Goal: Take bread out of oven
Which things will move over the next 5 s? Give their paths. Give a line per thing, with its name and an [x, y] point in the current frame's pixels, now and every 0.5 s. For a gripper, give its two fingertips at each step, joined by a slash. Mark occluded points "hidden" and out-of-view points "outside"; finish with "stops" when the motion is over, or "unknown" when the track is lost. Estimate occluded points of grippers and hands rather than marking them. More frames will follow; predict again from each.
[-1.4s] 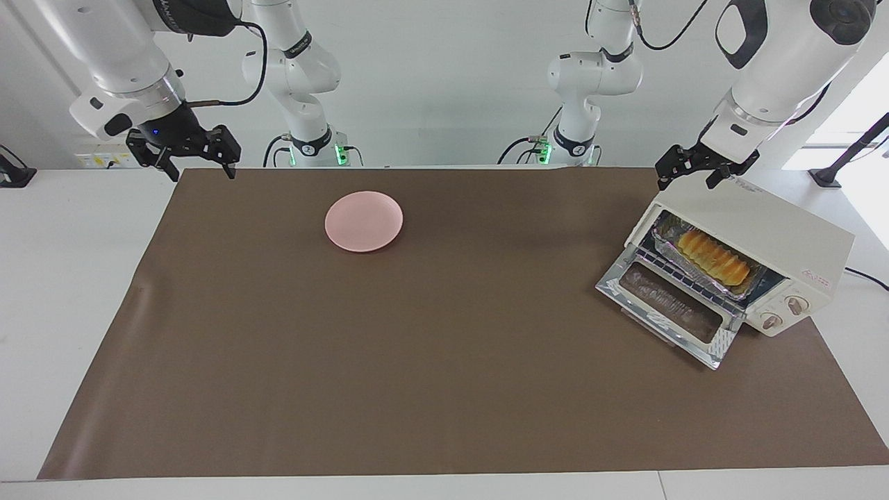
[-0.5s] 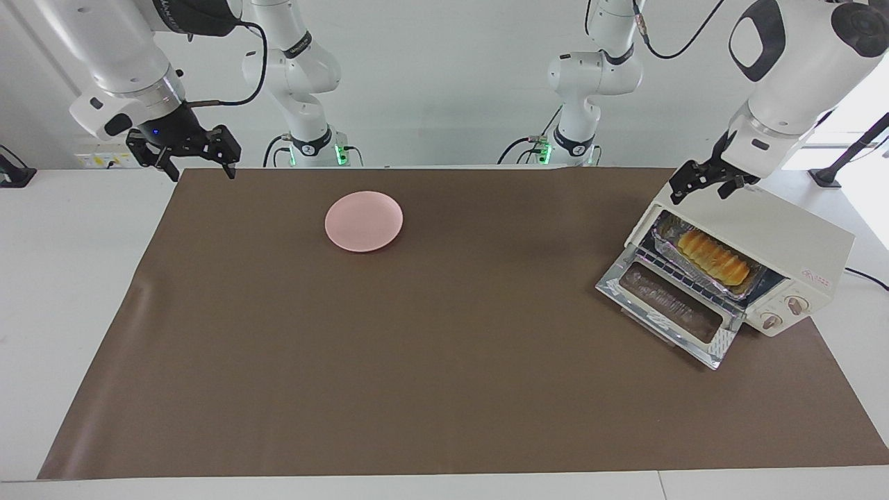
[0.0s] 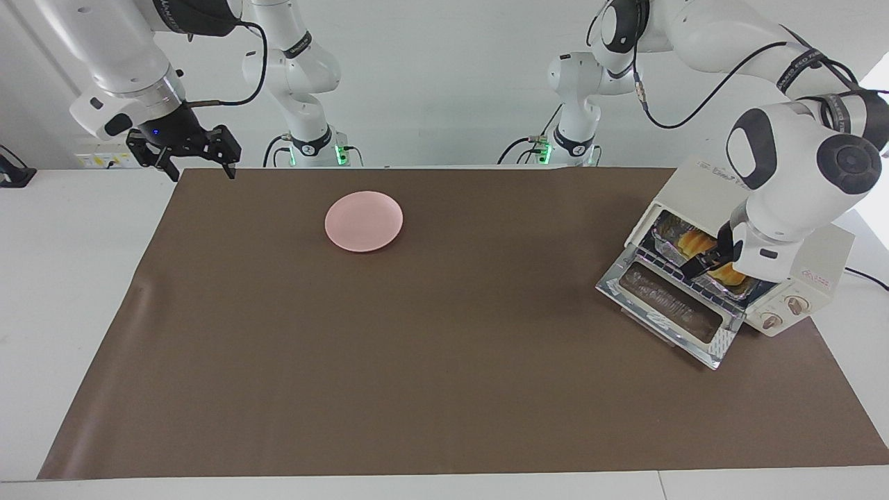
ridged golden bread: [713, 257] [713, 257] [713, 257] [711, 262] [686, 282] [597, 301] [544, 293] [490, 286] [482, 285] stops
aluminium foil tray: [707, 258] [707, 258] [707, 258] [705, 263] [680, 279] [597, 296] [542, 286] [487, 277] [478, 275] stops
robot's left gripper: [693, 277]/[732, 258] [696, 298]/[727, 271] [678, 294]/[707, 267] [680, 283]/[687, 276] [671, 294]/[671, 293] [537, 290]/[538, 289] [455, 270]/[456, 270] [455, 271]/[477, 270] [571, 270]/[611, 257] [677, 214]/[719, 207] [682, 183]/[724, 177]
robot's right gripper: [178, 176]/[230, 174] [178, 176]/[230, 174] [178, 176]/[230, 174] [178, 176]/[230, 174] [178, 176]/[230, 174] [176, 176]/[228, 174] [168, 172]/[220, 171] [162, 171]/[213, 170] [189, 187]/[240, 185] [318, 233]/[363, 234] [419, 265]/[459, 272]

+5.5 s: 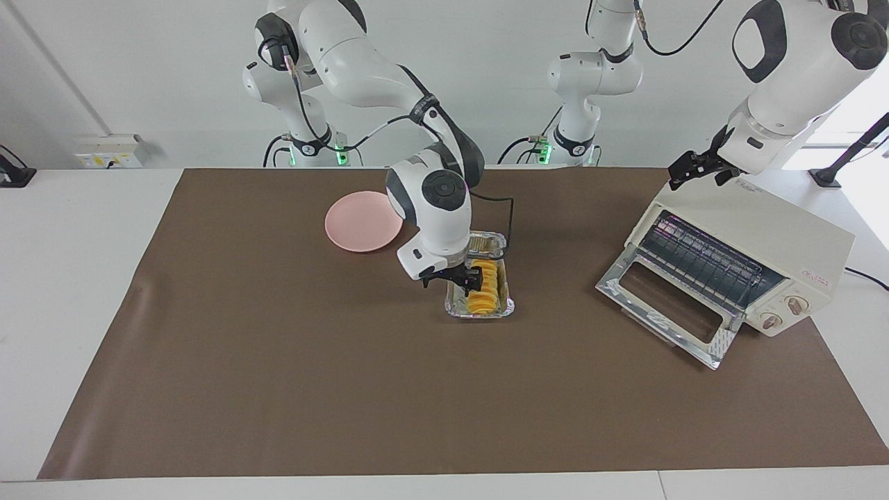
ridged golden bread: [482, 285] [482, 285] [482, 285] [480, 286] [470, 298] [412, 295] [357, 305] [345, 322] stops
aluminium foil tray: [478, 275] [478, 275] [478, 275] [476, 277] [466, 287] [405, 283] [349, 293] [336, 311] stops
robot's right gripper: [428, 285]/[465, 294] [430, 285]/[467, 292] [441, 284]/[464, 288] [450, 288]/[450, 288] [443, 292]/[444, 292] [375, 284]/[376, 284] [307, 305]/[308, 305] [307, 324]/[308, 324] [300, 325]/[311, 325] [283, 320]/[323, 318] [311, 310]/[352, 310]

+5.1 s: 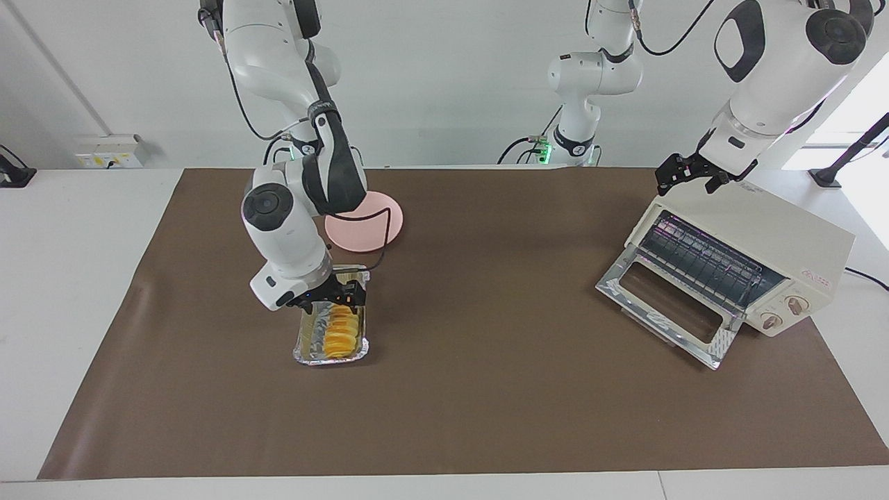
ridged golden bread: [342, 325] [341, 325] [339, 326] [339, 326] [339, 327] [338, 328] [333, 327] [326, 309] [333, 255] [356, 206] [351, 211]
robot's right gripper: [311, 311]/[353, 311] [316, 315]/[356, 316] [321, 316]/[361, 316] [319, 313]/[360, 314] [318, 313]/[358, 314] [325, 320]/[355, 321] [335, 318]/[342, 318] [325, 302]/[334, 302] [330, 235]/[339, 235] [354, 194]/[362, 194] [353, 206]/[361, 207]

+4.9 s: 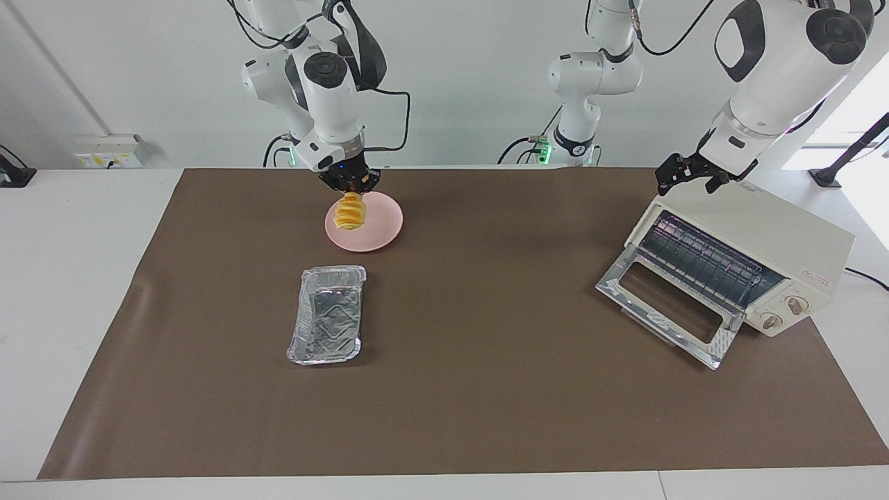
ridged golden bread: [350, 208] [355, 218] [360, 228] stops
robot's right gripper: [352, 200]/[360, 201] [355, 214]/[362, 214] [356, 220]/[369, 220] [352, 219]/[372, 220] [345, 217]/[379, 218] [330, 214]/[369, 214] [291, 234]/[332, 234] [217, 228]/[262, 230] [190, 174]/[239, 173] [172, 170]/[223, 170] [167, 173]/[219, 174]

